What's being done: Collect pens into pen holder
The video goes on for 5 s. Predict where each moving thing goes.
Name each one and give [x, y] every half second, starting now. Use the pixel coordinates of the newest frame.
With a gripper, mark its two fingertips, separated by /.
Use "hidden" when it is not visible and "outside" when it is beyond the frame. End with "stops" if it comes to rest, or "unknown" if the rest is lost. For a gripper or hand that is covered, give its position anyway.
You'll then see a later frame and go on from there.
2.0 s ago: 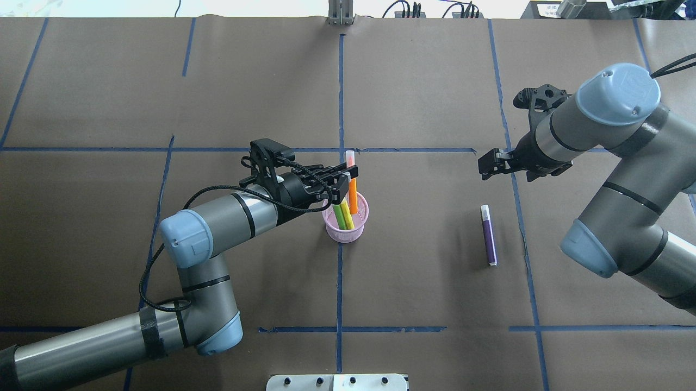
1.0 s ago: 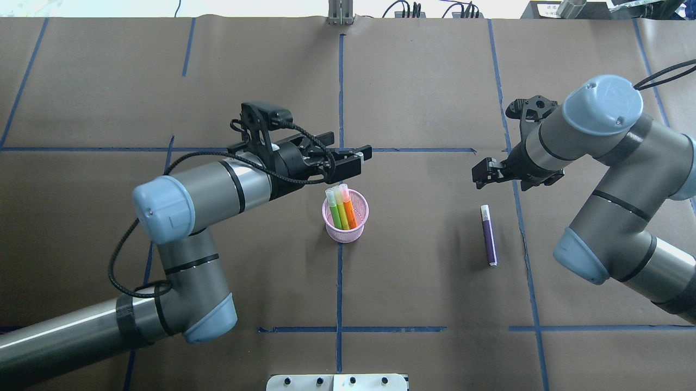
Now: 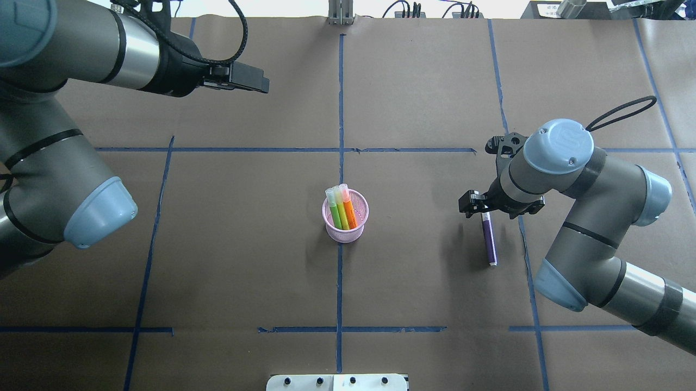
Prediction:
purple highlighter: [489, 236] [489, 236] [489, 236] [489, 236] [489, 236] [489, 236] [484, 235] [474, 199] [451, 149] [407, 133] [380, 144]
robot's left gripper: [226, 83]/[269, 87] [218, 84]/[261, 86] [218, 84]/[261, 86] [217, 84]/[261, 87] [218, 85]/[261, 87] [219, 85]/[262, 88] [218, 86]/[262, 88] [211, 89]/[255, 93] [164, 94]/[209, 106] [76, 71]/[121, 92] [46, 65]/[91, 88]
robot's right gripper: [470, 212]/[511, 213] [468, 216]/[507, 215] [465, 214]/[503, 212] [472, 211]/[496, 211] [476, 211]/[494, 211] [479, 211]/[492, 211] [478, 210]/[485, 210] [469, 178]/[477, 178] [452, 115]/[461, 115] [411, 90]/[420, 90] [356, 123]/[365, 121]

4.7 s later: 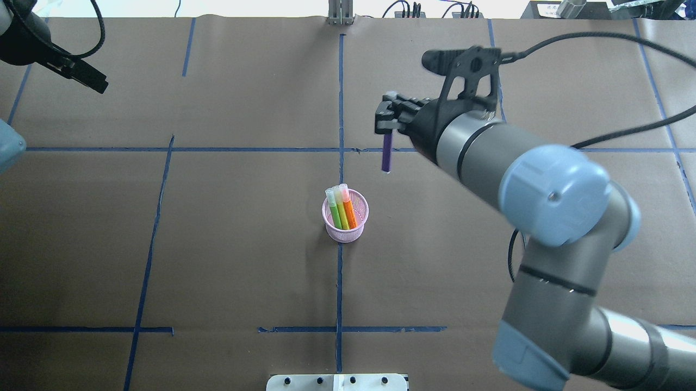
purple highlighter: [387, 134] [376, 150] [364, 167] [354, 183] [346, 196] [336, 220] stops
robot's left gripper: [59, 66]/[105, 88] [42, 67]/[86, 90] [36, 74]/[81, 97] [32, 79]/[76, 102] [31, 79]/[76, 102] [32, 80]/[76, 102] [10, 70]/[55, 92] outside outside outside outside
robot's right gripper: [389, 99]/[398, 98] [353, 136]/[361, 133] [354, 155]/[362, 152] [347, 156]/[355, 154] [339, 169]/[350, 166] [324, 178]/[356, 168] [351, 171]/[393, 154] [487, 138]/[528, 128] [648, 136]/[687, 128] outside outside

